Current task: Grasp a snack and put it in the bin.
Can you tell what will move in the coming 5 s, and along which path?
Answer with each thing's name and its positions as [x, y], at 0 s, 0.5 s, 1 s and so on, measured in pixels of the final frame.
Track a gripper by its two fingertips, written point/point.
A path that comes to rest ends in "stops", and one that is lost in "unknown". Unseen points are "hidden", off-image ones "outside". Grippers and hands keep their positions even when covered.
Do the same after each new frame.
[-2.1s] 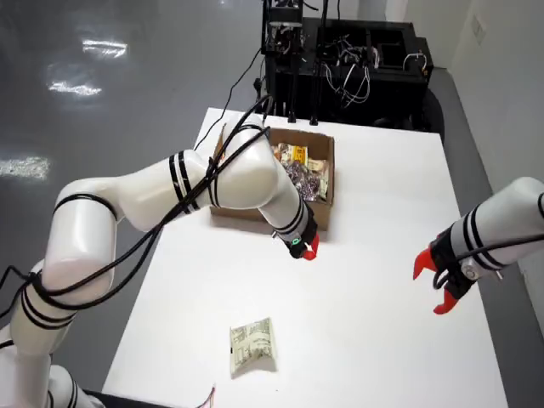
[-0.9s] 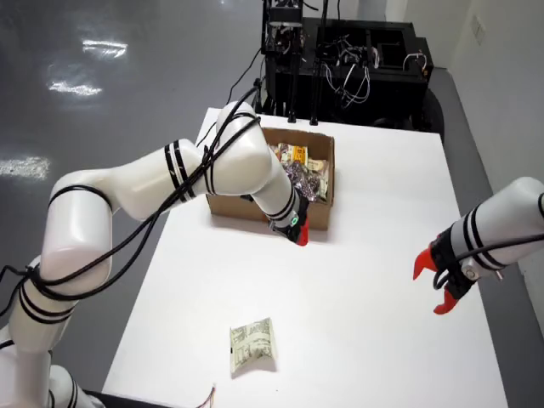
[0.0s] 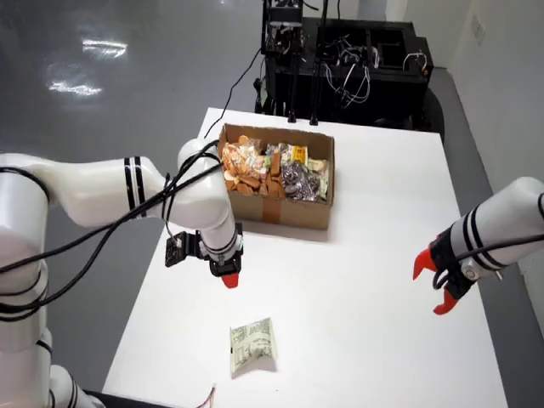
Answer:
pale green snack packet: [252, 346] [252, 346] [252, 346] [252, 346] [253, 346] [253, 345] [259, 326] [267, 273] [279, 229] [290, 185] [300, 154]
left gripper: [232, 288]/[233, 276] [246, 323]/[246, 300] [250, 336]/[251, 312] [255, 350]/[256, 323] [258, 359]/[260, 334] [257, 360]/[259, 343] [261, 333]/[262, 325] [268, 280]/[268, 273] [279, 234]/[280, 228] [291, 188]/[291, 182] [300, 157]/[300, 150]

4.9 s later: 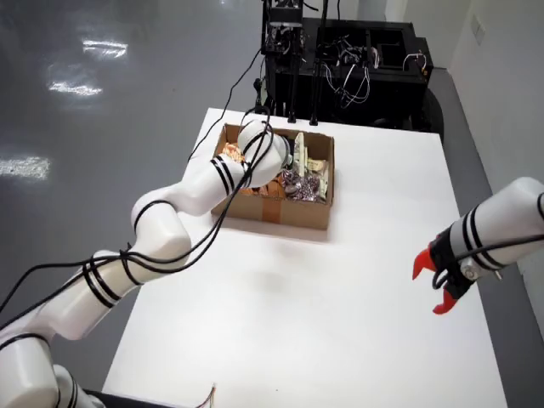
pale green snack packet: [299, 155] [302, 160] [301, 190] stops
left gripper: [300, 157]/[300, 151] [301, 157]/[302, 145] [299, 161]/[300, 134] [295, 166]/[295, 144] [300, 169]/[301, 156] [303, 197]/[304, 189] [304, 231]/[306, 226] [305, 265]/[308, 262] [306, 295]/[308, 293] [303, 311]/[305, 308] [297, 301]/[299, 297]

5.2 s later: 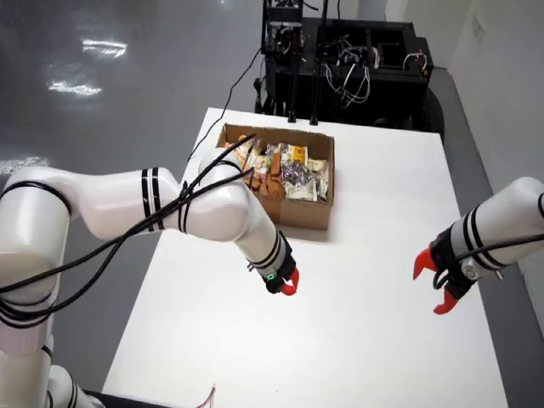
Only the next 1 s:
left gripper: [295, 292]/[297, 289] [292, 278]/[294, 276] [294, 285]/[296, 282]

